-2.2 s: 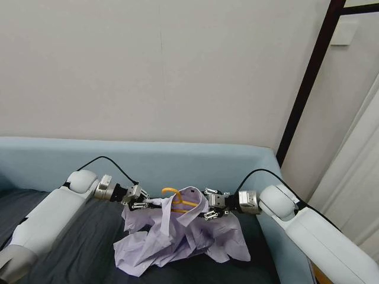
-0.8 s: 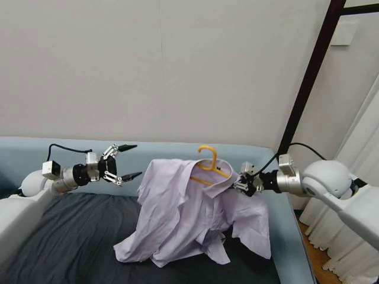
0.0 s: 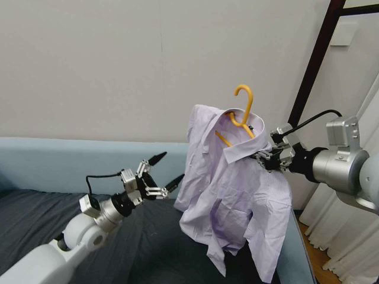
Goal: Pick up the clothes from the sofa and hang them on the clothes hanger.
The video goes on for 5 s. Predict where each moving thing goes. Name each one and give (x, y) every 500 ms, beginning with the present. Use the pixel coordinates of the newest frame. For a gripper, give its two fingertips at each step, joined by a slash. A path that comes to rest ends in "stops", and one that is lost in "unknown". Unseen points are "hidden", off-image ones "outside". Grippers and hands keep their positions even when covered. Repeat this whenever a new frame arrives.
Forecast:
lavender shirt: (235, 187) (235, 185) (235, 185) (235, 184) (234, 183) (234, 184) (233, 184) (230, 180) (235, 179) (237, 183) (238, 188)
yellow clothes hanger: (236, 126) (233, 124) (234, 123) (235, 123) (235, 122) (234, 121) (233, 121) (232, 118) (235, 118) (235, 121) (252, 121)
robot's left gripper: (168, 157)/(184, 177) (186, 192)/(200, 212) (198, 203)/(204, 216) (202, 206)/(202, 207) (195, 192)/(195, 192) (203, 205)/(204, 206) (213, 201)/(219, 215) (209, 201)/(211, 205) (200, 190)/(200, 190) (194, 186)/(194, 186) (184, 193)/(191, 200)
robot's right gripper: (247, 149)/(247, 149) (244, 149)/(244, 150) (242, 151)/(241, 151) (243, 147)/(243, 148) (247, 144)/(246, 144) (247, 146)/(246, 146) (245, 145)/(244, 146) (243, 143)/(242, 143) (247, 143)/(247, 143) (245, 147)/(244, 147) (255, 143)/(254, 143)

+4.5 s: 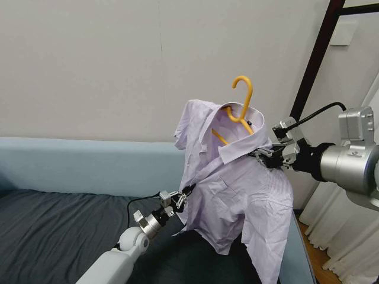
lavender shirt: (237, 183) (238, 188) (264, 168) (299, 142) (307, 138) (308, 140) (309, 135) (312, 118) stops
yellow clothes hanger: (235, 121) (252, 121) (282, 101) (331, 74) (343, 68) (345, 69) (349, 58) (354, 29) (355, 33) (356, 38) (352, 39)
robot's left gripper: (194, 186)/(194, 186) (184, 193)/(191, 200) (160, 206)/(177, 215) (160, 212)/(179, 221) (149, 215)/(169, 222) (145, 213)/(165, 220) (143, 209)/(163, 215) (141, 206)/(161, 212) (144, 203)/(164, 209) (144, 206)/(164, 212) (140, 211)/(161, 217)
robot's right gripper: (245, 147)/(244, 147) (255, 143)/(254, 143) (280, 135)/(280, 135) (337, 92)/(336, 92) (344, 88)/(343, 88) (342, 91)/(341, 91) (337, 69)/(336, 69) (349, 54)/(348, 53) (348, 50)/(348, 50) (344, 60)/(343, 60) (337, 51)/(326, 51)

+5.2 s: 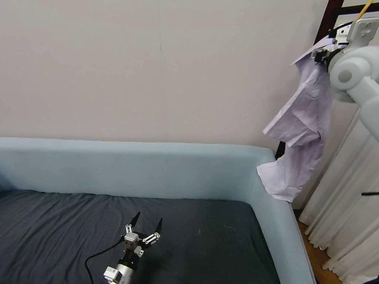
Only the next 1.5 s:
robot's left gripper: (140, 214)/(161, 220) (123, 216)/(145, 218) (100, 217)/(125, 213) (99, 214)/(126, 211)
robot's right gripper: (332, 48)/(314, 49) (299, 81)/(269, 83) (271, 157)/(245, 161) (271, 207)/(243, 207)

